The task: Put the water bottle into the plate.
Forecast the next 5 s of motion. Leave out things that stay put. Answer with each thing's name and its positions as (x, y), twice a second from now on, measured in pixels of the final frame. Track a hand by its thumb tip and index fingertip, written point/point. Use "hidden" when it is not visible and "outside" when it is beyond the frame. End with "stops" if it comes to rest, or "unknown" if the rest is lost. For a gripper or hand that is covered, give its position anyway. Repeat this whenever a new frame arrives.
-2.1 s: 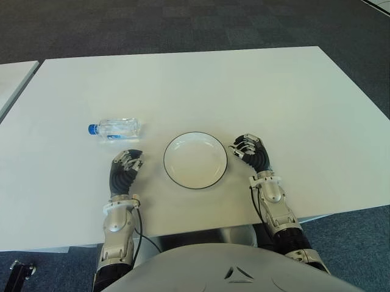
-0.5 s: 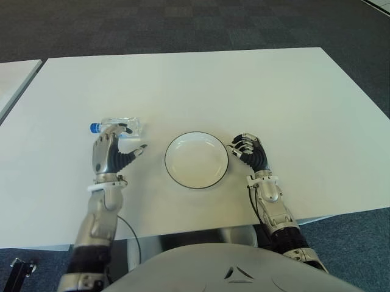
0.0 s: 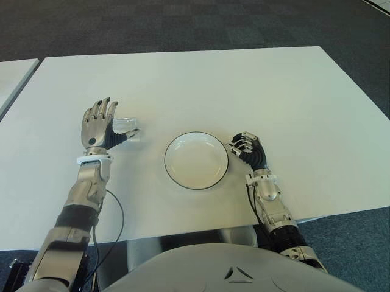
clear water bottle with blue cap: (116, 129) (116, 129) (117, 129) (118, 129) (120, 130) (124, 134) (126, 135) (126, 133) (125, 130) (123, 128) (121, 128)
left robot hand: (138, 130)/(116, 103) (126, 116)/(101, 91) (129, 125)/(111, 99) (132, 135)/(120, 108) (134, 143)/(128, 115) (136, 149)/(136, 119) (137, 150)/(139, 120) (138, 147)/(138, 118) (138, 145)/(136, 117) (138, 142)/(134, 116) (137, 137)/(129, 115)
right robot hand: (229, 145)/(232, 141) (230, 144)/(233, 141) (230, 145)/(234, 142) (231, 145)/(234, 142) (232, 146)/(235, 143) (232, 146)/(236, 143) (232, 146)/(236, 144) (233, 147)/(237, 145) stops

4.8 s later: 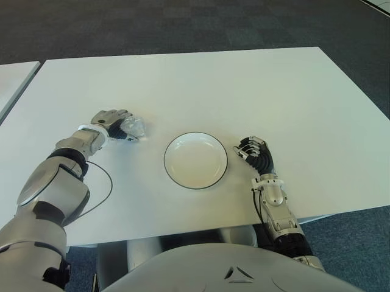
clear water bottle with blue cap: (122, 128) (119, 127) (120, 130) (121, 130) (121, 130) (122, 129) (123, 126) (123, 114) (131, 97) (152, 90) (178, 118)
left robot hand: (138, 140)/(132, 115) (136, 133)/(125, 114) (135, 137)/(125, 116) (136, 137)/(125, 117) (137, 137)/(126, 117) (139, 135)/(127, 117) (139, 131)/(128, 115) (140, 119)/(130, 102) (148, 105)/(140, 84) (169, 104)/(161, 75) (191, 134)/(191, 106)

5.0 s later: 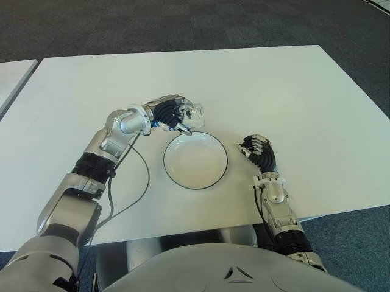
clear water bottle with blue cap: (178, 118) (186, 140) (185, 143) (188, 150) stops
left robot hand: (191, 134)/(191, 106) (193, 158)/(201, 130) (189, 161)/(201, 134) (190, 165)/(206, 143) (190, 162)/(210, 139) (191, 161)/(214, 137) (192, 163)/(213, 138) (195, 170)/(215, 141) (195, 171)/(215, 141) (196, 168)/(214, 137) (199, 161)/(214, 128)

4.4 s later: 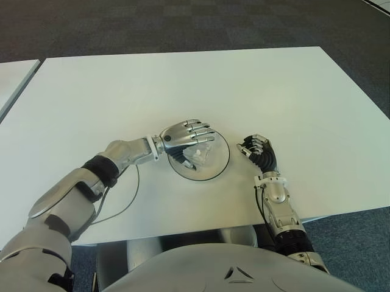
left robot hand: (196, 169)/(214, 139) (198, 162)/(214, 129) (200, 156)/(214, 120) (203, 149)/(214, 111) (201, 130)/(200, 87) (179, 110)/(171, 86) (145, 97)/(152, 94) (125, 102)/(142, 105) (130, 114)/(133, 113) (145, 129)/(143, 123) (148, 137)/(142, 132)

